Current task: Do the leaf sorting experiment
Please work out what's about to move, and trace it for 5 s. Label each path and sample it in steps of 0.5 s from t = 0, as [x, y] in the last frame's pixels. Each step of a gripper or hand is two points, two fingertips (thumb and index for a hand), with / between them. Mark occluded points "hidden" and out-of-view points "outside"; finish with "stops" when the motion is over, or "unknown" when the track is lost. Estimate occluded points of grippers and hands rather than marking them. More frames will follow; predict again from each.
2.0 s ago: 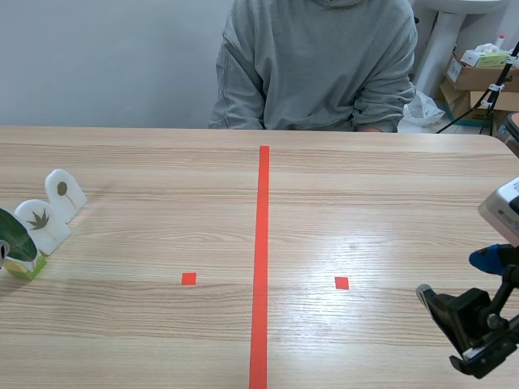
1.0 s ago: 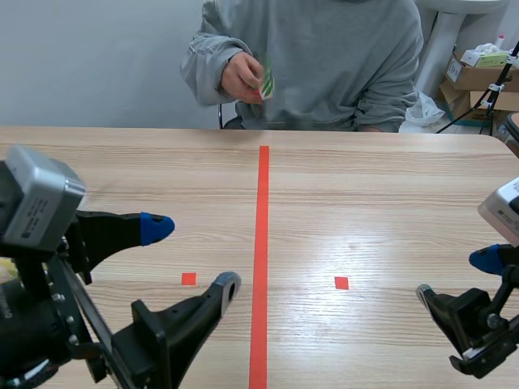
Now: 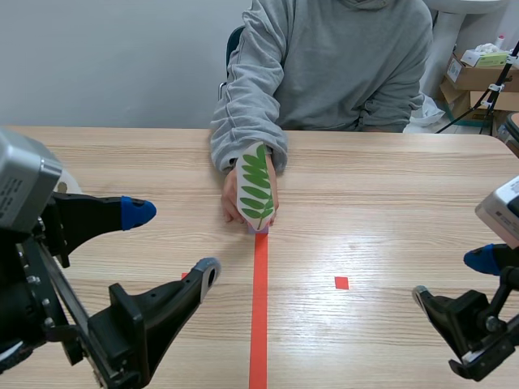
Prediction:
human hand in grey sleeve: [273, 220]/[245, 222] [280, 209]/[241, 211] outside outside outside outside outside outside outside outside outside
robot's left gripper: [159, 215]/[214, 259] [159, 216]/[213, 261] [159, 216]/[213, 261] [159, 216]/[213, 261] [159, 216]/[213, 261] [158, 218]/[212, 265] [126, 201]/[182, 240] [96, 193]/[155, 227] stops
robot's right gripper: [419, 293]/[464, 262] [419, 293]/[464, 262] [419, 293]/[464, 262] [419, 293]/[464, 262] [419, 293]/[464, 262] [422, 300]/[472, 265] [409, 203]/[444, 165] [329, 191]/[350, 155] [261, 206]/[282, 171] [240, 204]/[256, 174] [244, 191]/[247, 184]

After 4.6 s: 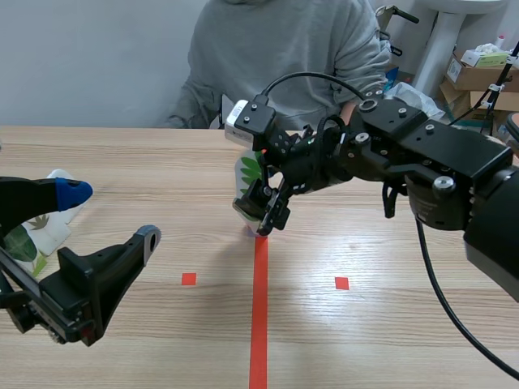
green compound leaf card on purple block: [255, 190] [256, 192] [287, 196] [365, 200] [442, 205] hidden [517, 216] [515, 211] [510, 213] [505, 216] [503, 215]
robot's left gripper: [97, 193]/[155, 227] [97, 193]/[155, 227] [97, 193]/[155, 227] [97, 193]/[155, 227] [88, 191]/[147, 224] [84, 190]/[142, 226] stops
robot's right gripper: [239, 203]/[253, 178] [245, 190]/[247, 186] [250, 184]/[250, 184] [316, 127]/[316, 127] [436, 191]/[437, 191] outside outside outside [516, 191]/[516, 191] [514, 197]/[515, 197] [484, 206]/outside

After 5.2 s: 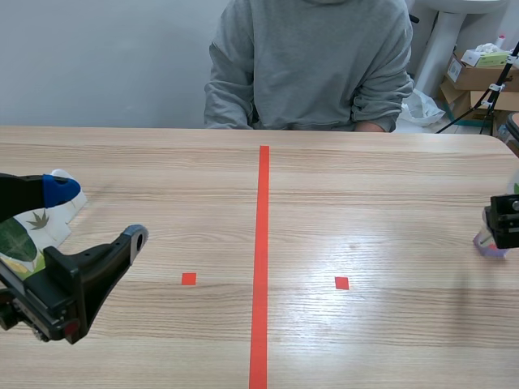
white fern tile with red brick: hidden hidden [272, 130] [257, 158] [260, 205] [261, 215] stops
human hand in grey sleeve: outside outside [268, 118]/[265, 126] [254, 133]/[257, 145] [258, 178]/[262, 196] outside outside outside outside [281, 129]/[274, 132] [249, 128]/[241, 132]
robot's left gripper: [84, 190]/[142, 226] [83, 190]/[142, 226] [81, 187]/[137, 227] [81, 180]/[134, 211] [81, 177]/[133, 203] [81, 177]/[133, 203] [81, 177]/[133, 203] [81, 177]/[133, 203] [81, 177]/[133, 203] [81, 177]/[133, 203] [82, 179]/[134, 208]
robot's right gripper: [489, 212]/outside [479, 218]/outside [441, 212]/[507, 167] [407, 245]/[464, 196] [409, 249]/[466, 199] [409, 249]/[466, 198] [409, 249]/[466, 198] [411, 250]/[468, 199] [414, 253]/[471, 200] [414, 252]/[472, 200] [434, 212]/[487, 167]

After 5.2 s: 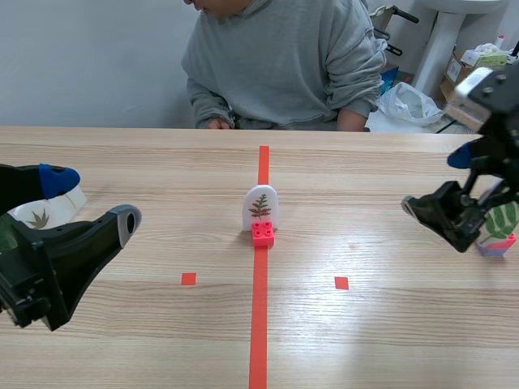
white fern tile with red brick: [261, 215] [261, 215] [261, 215] [261, 215] [262, 216] [262, 217] [295, 194] [415, 170] [436, 192] [430, 204] [429, 207]
robot's right gripper: [408, 204]/[450, 164] [302, 202]/[329, 166] [250, 224]/[273, 185] [257, 225]/[276, 194] [256, 216]/[266, 195] [258, 206]/[260, 202] [293, 182]/[296, 180] [415, 154]/[419, 153] [434, 184]/[438, 184] [431, 188]/[437, 187] [414, 192]/[456, 183]

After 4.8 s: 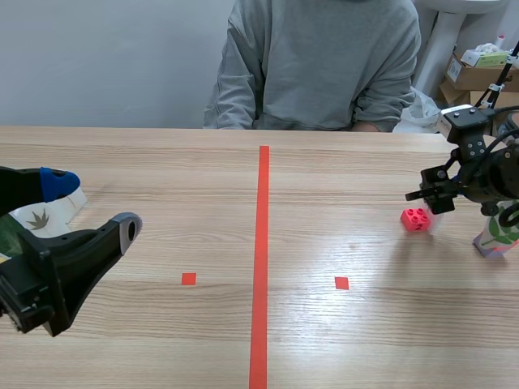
tall white tile with grass stalk: hidden hidden hidden hidden hidden hidden [280, 165] [267, 192] [263, 200] stops
human hand in grey sleeve: outside outside outside outside outside outside [278, 132]/[284, 142] [266, 163]/[270, 174] [262, 159]/[269, 164] [271, 133]/[267, 138] outside
robot's right gripper: [422, 190]/[446, 185] [410, 197]/[457, 187] [379, 166]/[431, 140] [413, 241]/[466, 199] [447, 298]/[490, 254] [442, 258]/[487, 216] [442, 258]/[487, 216] [442, 255]/[487, 213] stops

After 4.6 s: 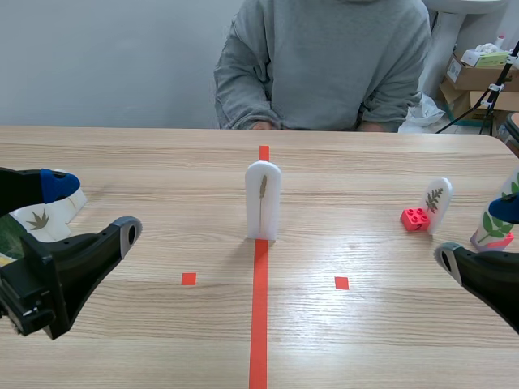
tall white tile with grass stalk: [263, 201] [263, 201] [263, 201] [263, 201] [263, 201] [263, 201] [263, 201] [263, 201] [264, 202] [264, 203] [212, 173]
robot's left gripper: [82, 185]/[135, 219] [82, 185]/[135, 219] [82, 185]/[135, 219] [84, 194]/[136, 229] [132, 161]/[177, 209] [182, 183]/[209, 223] [233, 197]/[258, 233] [252, 197]/[276, 229] [260, 207]/[269, 218] [264, 212]/[265, 213] [235, 177]/[236, 178]

